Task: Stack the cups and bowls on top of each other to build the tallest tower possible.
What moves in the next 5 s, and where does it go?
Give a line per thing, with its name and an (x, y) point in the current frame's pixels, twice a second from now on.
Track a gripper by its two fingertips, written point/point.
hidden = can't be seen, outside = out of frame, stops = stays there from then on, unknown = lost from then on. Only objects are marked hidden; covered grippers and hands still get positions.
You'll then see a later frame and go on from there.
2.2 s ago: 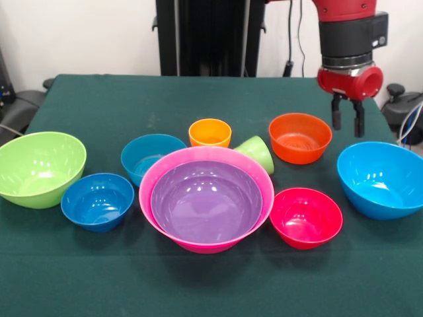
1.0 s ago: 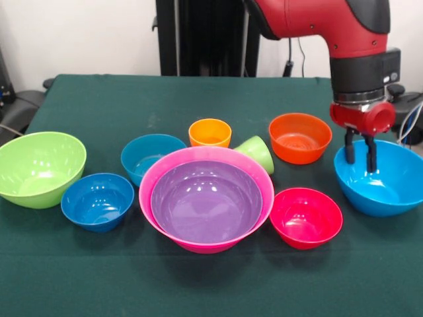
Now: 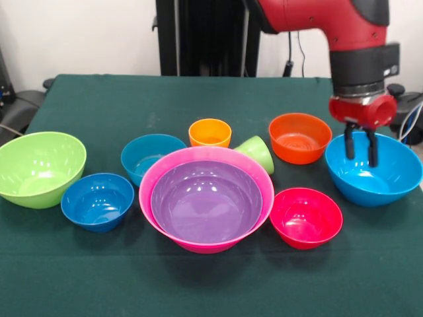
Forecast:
gripper: (375, 164)/(357, 158) (396, 140)/(376, 135) (379, 141)/(361, 135) (359, 133)/(345, 125) (359, 122)/(349, 112) (350, 126)/(343, 116) (346, 118)/(339, 109) (345, 114)/(337, 105) (342, 122)/(335, 113) (344, 130)/(337, 121) (358, 141)/(350, 132)

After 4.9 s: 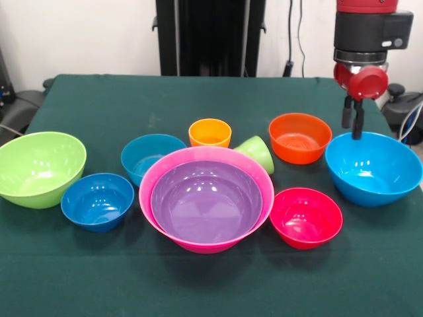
gripper: (355, 139)/(347, 130) (369, 148)/(360, 139) (372, 159)/(363, 151) (364, 165)/(355, 156) (381, 154)/(369, 147) (393, 148)/(381, 141) (395, 142)/(382, 136) (380, 138)/(369, 131) (362, 134)/(353, 127) (353, 137)/(344, 129) (348, 140)/(339, 132)

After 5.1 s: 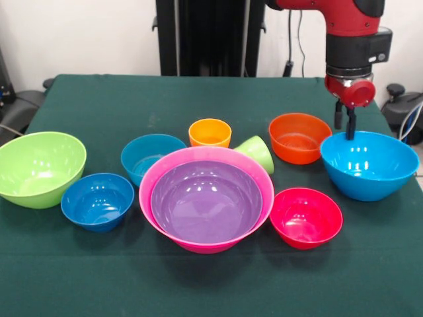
large light blue bowl: (369, 165) (371, 159) (368, 155) (368, 158) (368, 159) (369, 152) (359, 148) (333, 134) (324, 112) (306, 97) (260, 79)
gripper: (348, 140)/(339, 132) (345, 142)/(337, 134) (350, 136)/(350, 136) (349, 136)/(349, 136) (346, 130)/(346, 130) (348, 120)/(348, 120) (341, 115)/(341, 115) (314, 101)/(314, 101) (302, 76)/(302, 76) (283, 64)/(283, 64) (242, 44)/(242, 44)

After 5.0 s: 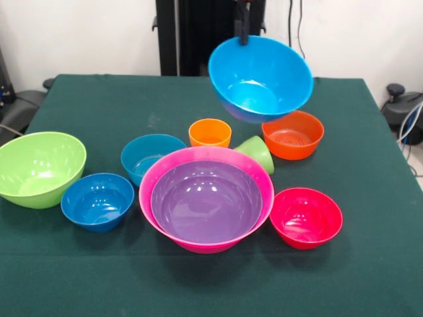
large light blue bowl: (260, 79) (246, 74) (268, 89) (253, 111) (217, 141) (189, 171) (197, 196) (224, 201) (226, 191) (216, 176) (204, 175)
gripper: (242, 44)/(242, 44) (225, 37)/(225, 37) (239, 50)/(239, 50) (225, 71)/(225, 71) (186, 93)/(186, 93) (162, 122)/(162, 122) (164, 147)/(164, 147) (191, 154)/(191, 154) (195, 143)/(195, 143) (183, 130)/(183, 130) (171, 119)/(171, 119)

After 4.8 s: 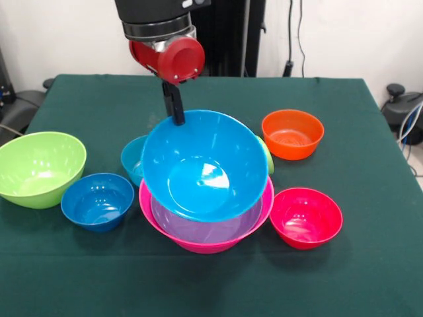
large light blue bowl: (205, 166) (204, 189) (208, 195) stops
gripper: (174, 120)/(174, 120) (178, 123)/(166, 114) (183, 124)/(169, 113) (189, 119)/(175, 109) (190, 118)/(175, 108) (204, 121)/(188, 112) (247, 125)/(228, 118) (261, 115)/(241, 108) (221, 107)/(206, 99) (195, 109)/(181, 102) (197, 116)/(184, 109)

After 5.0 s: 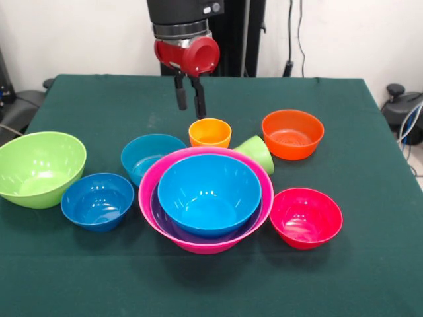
gripper: (197, 116)/(184, 109) (204, 124)/(191, 118) (208, 128)/(195, 122) (215, 130)/(201, 123) (241, 128)/(226, 123) (291, 117)/(274, 112) (308, 122)/(291, 116) (298, 134)/(282, 128) (305, 145)/(291, 138) (322, 148)/(308, 141) (319, 152)/(305, 145)

